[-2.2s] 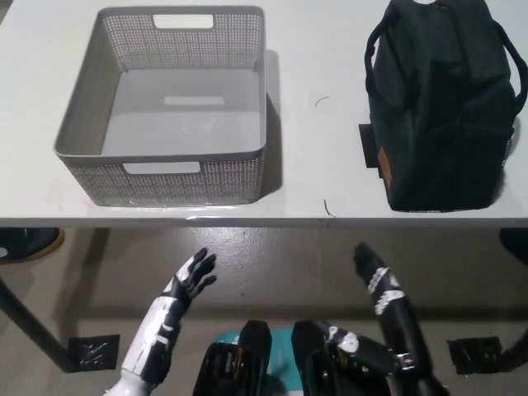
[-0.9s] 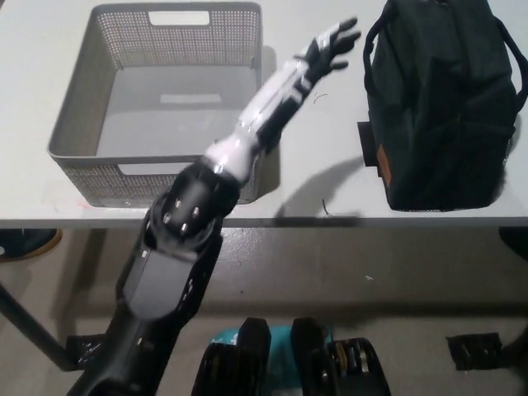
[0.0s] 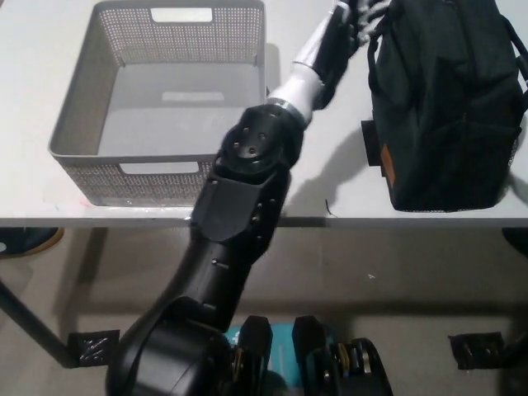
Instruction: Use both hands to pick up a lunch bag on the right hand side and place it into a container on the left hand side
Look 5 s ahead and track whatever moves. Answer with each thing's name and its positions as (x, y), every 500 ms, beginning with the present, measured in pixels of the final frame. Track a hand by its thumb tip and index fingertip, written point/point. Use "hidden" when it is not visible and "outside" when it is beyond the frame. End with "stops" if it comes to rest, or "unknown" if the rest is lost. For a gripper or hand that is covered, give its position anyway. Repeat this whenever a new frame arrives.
dark green lunch bag: (443, 103) (443, 103) (443, 103) (438, 98) (416, 87) (388, 78) (381, 69) (391, 64) (428, 46) (415, 18) (371, 6)
left robot hand: (353, 0)/(386, 0) (372, 4)/(392, 19) (357, 25)/(382, 48) (353, 52)/(371, 69) (361, 78)/(366, 87) (354, 75)/(352, 88) (350, 64)/(348, 78) (359, 56)/(356, 73) (398, 27)/(389, 46) outside outside
right robot hand: (519, 58)/(526, 51) (520, 58)/(526, 52) (513, 70)/(526, 62) (485, 88)/(518, 69) (451, 83)/(487, 64) (414, 72)/(451, 56) (398, 55)/(440, 38) (400, 41)/(448, 21) (438, 14)/(492, 0) outside outside

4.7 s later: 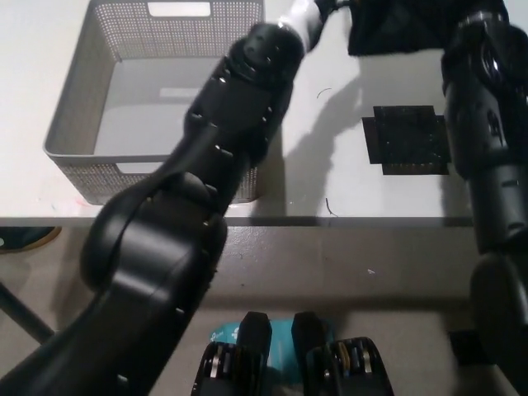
dark green lunch bag: (406, 8) (347, 5) (263, 8) (148, 23) (122, 42) (175, 76) (171, 81) stops
left robot hand: outside outside outside outside outside (0, 37)/(5, 61) outside (4, 106)/(37, 77) (11, 204)/(63, 149) (84, 282)/(130, 236) (156, 284)/(183, 261)
right robot hand: outside outside outside outside outside (345, 3)/(388, 0) (472, 17)/(516, 2) (463, 100)/(517, 12) (446, 217)/(504, 112) (376, 299)/(420, 226) (313, 304)/(350, 248)

